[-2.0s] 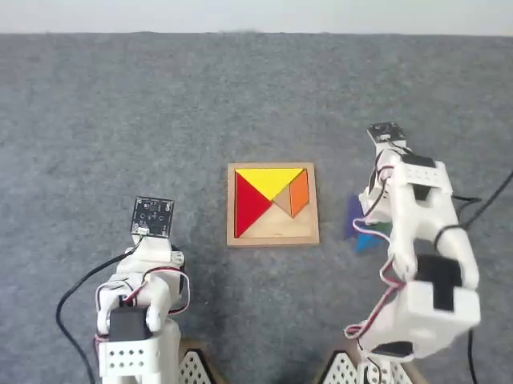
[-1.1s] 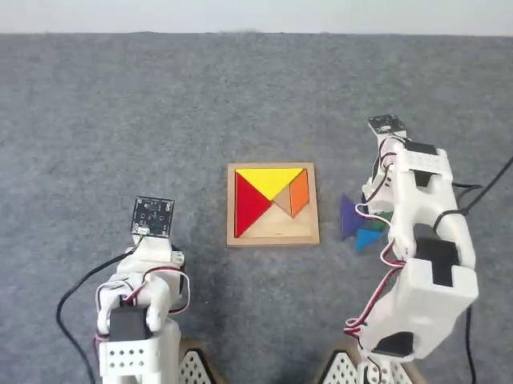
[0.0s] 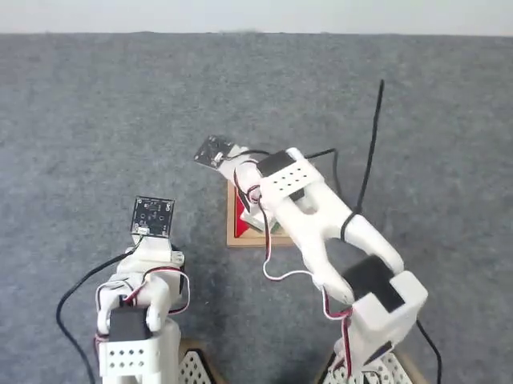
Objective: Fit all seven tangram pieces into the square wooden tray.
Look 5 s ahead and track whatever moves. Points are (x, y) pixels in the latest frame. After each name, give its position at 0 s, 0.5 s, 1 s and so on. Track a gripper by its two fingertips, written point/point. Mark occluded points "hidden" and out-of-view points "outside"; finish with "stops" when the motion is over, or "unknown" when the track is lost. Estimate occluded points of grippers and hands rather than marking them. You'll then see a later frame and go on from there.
right gripper: (259, 226)/(276, 210) (257, 228)/(275, 213) (258, 228)/(276, 212) (258, 228)/(278, 210) (265, 224)/(289, 203) (292, 214)/(312, 198) (296, 237)/(308, 225) (286, 238)/(296, 227) (290, 231)/(299, 220) (320, 226)/(333, 216) (338, 225)/(358, 216)

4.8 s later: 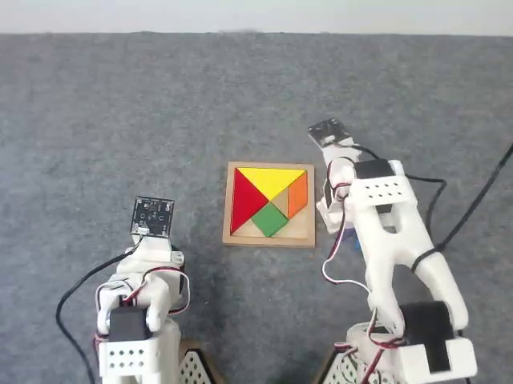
right gripper: (337, 226)/(354, 215) (339, 223)/(363, 218) (339, 222)/(363, 214) (339, 223)/(362, 214) (340, 223)/(361, 214) (342, 220)/(360, 212) (344, 217)/(359, 209) (343, 212)/(357, 204) (342, 208)/(354, 198) (342, 213)/(352, 201) (342, 222)/(350, 208)

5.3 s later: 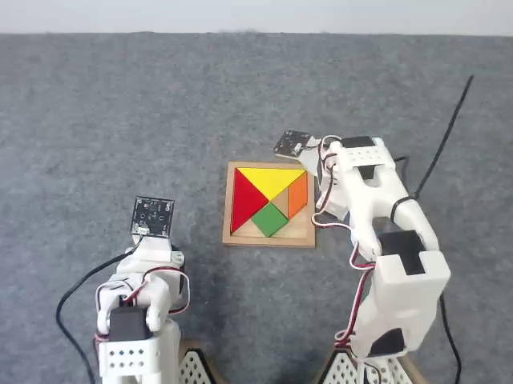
purple triangle piece: hidden (349, 207) hidden hidden hidden (329, 211) (323, 225) (332, 225) (350, 223) (347, 219) (347, 219)
right gripper: (341, 221)/(350, 206) (338, 210)/(350, 198) (342, 214)/(350, 199) (340, 219)/(349, 205) (336, 210)/(348, 200) (328, 203)/(342, 198) (314, 216)/(330, 211) (320, 223)/(337, 220) (338, 221)/(355, 221) (334, 216)/(350, 218) (334, 215)/(351, 217)

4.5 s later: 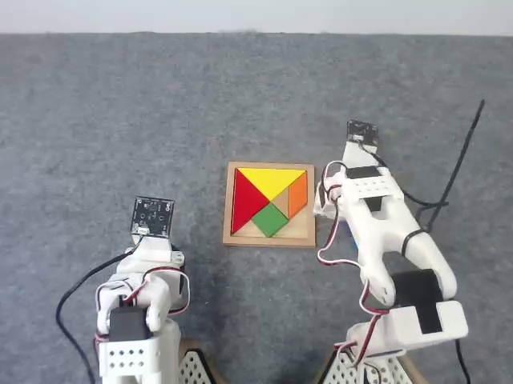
purple triangle piece: (347, 219) (347, 219) (348, 219) (348, 219) (343, 209) hidden hidden hidden hidden hidden hidden
right gripper: (334, 216)/(350, 218) (334, 215)/(351, 217) (334, 215)/(352, 216) (334, 214)/(353, 215) (329, 207)/(347, 205) (294, 226)/(308, 213) (294, 230)/(299, 213) (299, 233)/(293, 215) (302, 233)/(290, 217) (304, 231)/(288, 218) (313, 232)/(303, 218)

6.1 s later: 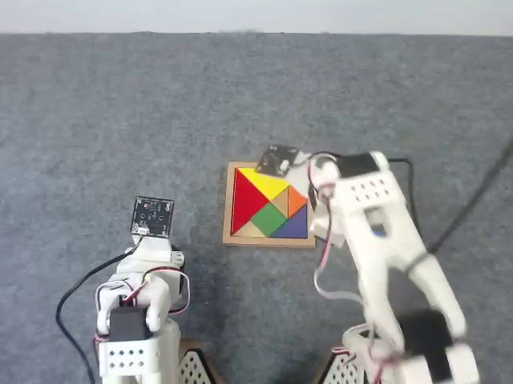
blue triangle piece: (367, 238) hidden hidden hidden hidden hidden hidden hidden (361, 233) (318, 223) hidden
right gripper: (337, 237)/(345, 215) (364, 256)/(371, 235) (375, 255)/(376, 231) (367, 252)/(364, 226) (368, 251)/(366, 226) (369, 250)/(366, 227) (367, 247)/(365, 229) (365, 245)/(366, 230) (356, 241)/(363, 226) (310, 226)/(320, 213) (285, 226)/(294, 213)

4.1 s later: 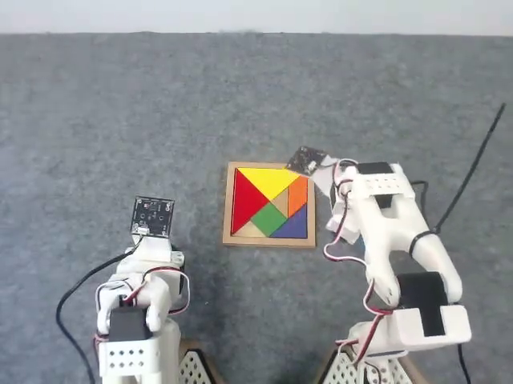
blue triangle piece: (361, 233) (308, 220) hidden hidden hidden hidden hidden hidden hidden hidden hidden
right gripper: (353, 238)/(361, 225) (300, 223)/(309, 210) (281, 227)/(290, 213) (263, 230)/(270, 216) (247, 233)/(254, 218) (246, 233)/(252, 219) (246, 234)/(251, 219) (246, 234)/(251, 220) (247, 236)/(251, 221) (249, 238)/(252, 221) (254, 237)/(259, 220)

